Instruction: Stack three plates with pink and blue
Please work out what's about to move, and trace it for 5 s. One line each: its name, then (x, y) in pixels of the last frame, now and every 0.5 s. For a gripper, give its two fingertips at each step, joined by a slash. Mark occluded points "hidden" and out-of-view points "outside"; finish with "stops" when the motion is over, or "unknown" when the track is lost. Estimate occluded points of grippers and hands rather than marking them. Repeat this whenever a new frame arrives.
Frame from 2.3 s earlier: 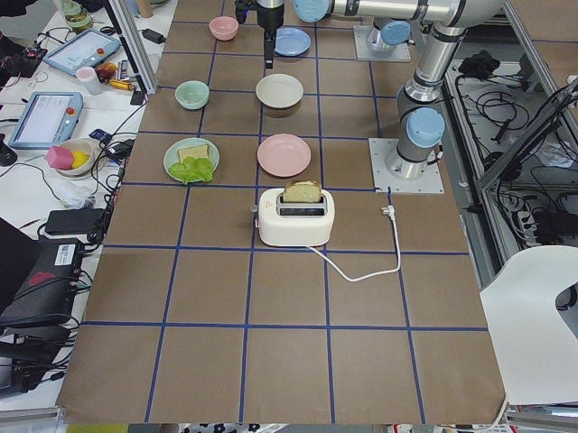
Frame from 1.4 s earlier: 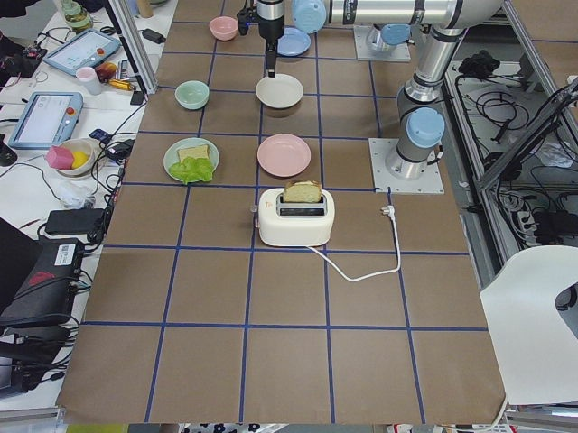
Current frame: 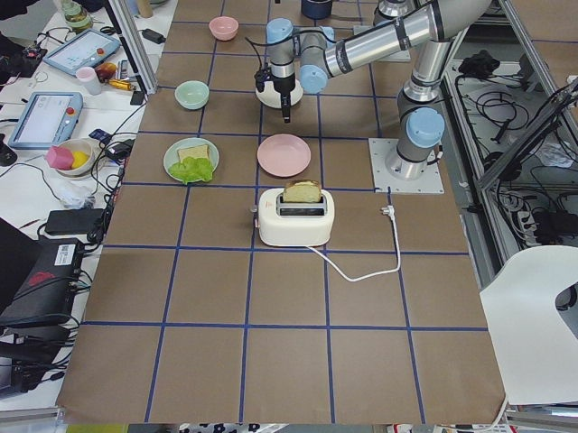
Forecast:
pink plate: (284, 155) (284, 155) (284, 155) (284, 155) (283, 155) (281, 156) (278, 156) (271, 137) (269, 119) (268, 102) (272, 90)
blue plate: (290, 41) (290, 41) (290, 41) (290, 42) (288, 41) (286, 36) (284, 31) (283, 26) (282, 25) stops
robot's left gripper: (288, 123)/(288, 112) (287, 127)/(287, 119) (281, 133)/(281, 125) (281, 137)/(281, 130) (281, 141)/(281, 135) (281, 140)/(281, 136) (280, 137)/(280, 136) (275, 121)/(275, 120) (270, 100)/(270, 100) (270, 86)/(270, 85) (274, 76)/(274, 76)
robot's right gripper: (279, 5)/outside (287, 22)/(290, 11) (291, 33)/(295, 23) (291, 37)/(294, 30) (292, 34)/(293, 33) (290, 24)/(290, 24) (288, 19)/(288, 18) (287, 15)/(287, 15) (285, 13)/(286, 13) (286, 10)/(286, 10) (284, 7)/(284, 6)

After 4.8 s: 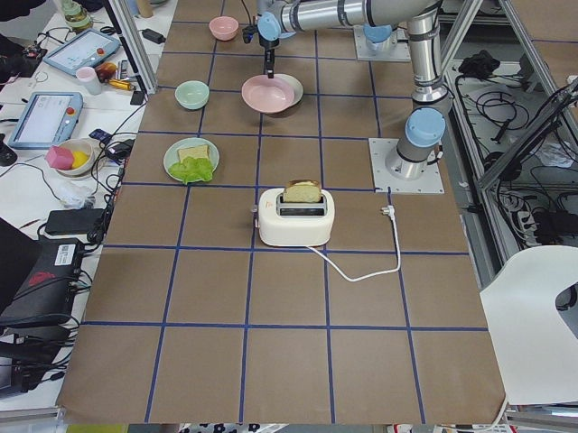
pink plate: (267, 94) (277, 87) stops
robot's left gripper: (271, 79)/(271, 79) (279, 74)/(279, 73) stops

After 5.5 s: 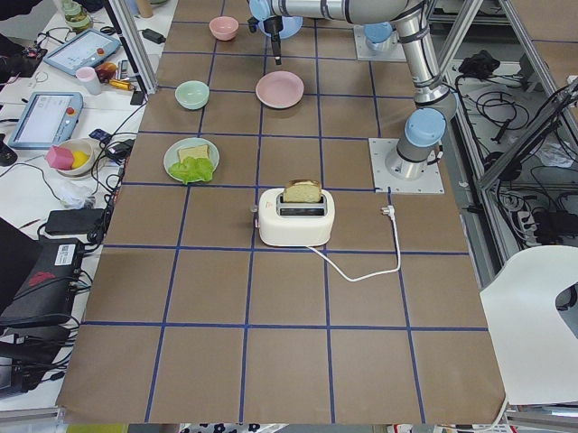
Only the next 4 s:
blue plate: (281, 23) (278, 32) (276, 43) (277, 58) (279, 74) (279, 82) (279, 87) stops
robot's left gripper: (279, 66)/(279, 59) (272, 52)/(272, 43) (259, 50)/(259, 38) (249, 52)/(251, 38) (245, 51)/(248, 37) (247, 47)/(250, 32) (254, 55)/(256, 38) (261, 58)/(263, 41) (261, 58)/(263, 41)
robot's right gripper: (285, 8)/(285, 8) (285, 15)/(285, 15) (283, 30)/(284, 29) (286, 46)/(287, 46) (290, 61)/(290, 61) (289, 64)/(290, 63) (275, 54)/(280, 46) (262, 12)/outside outside

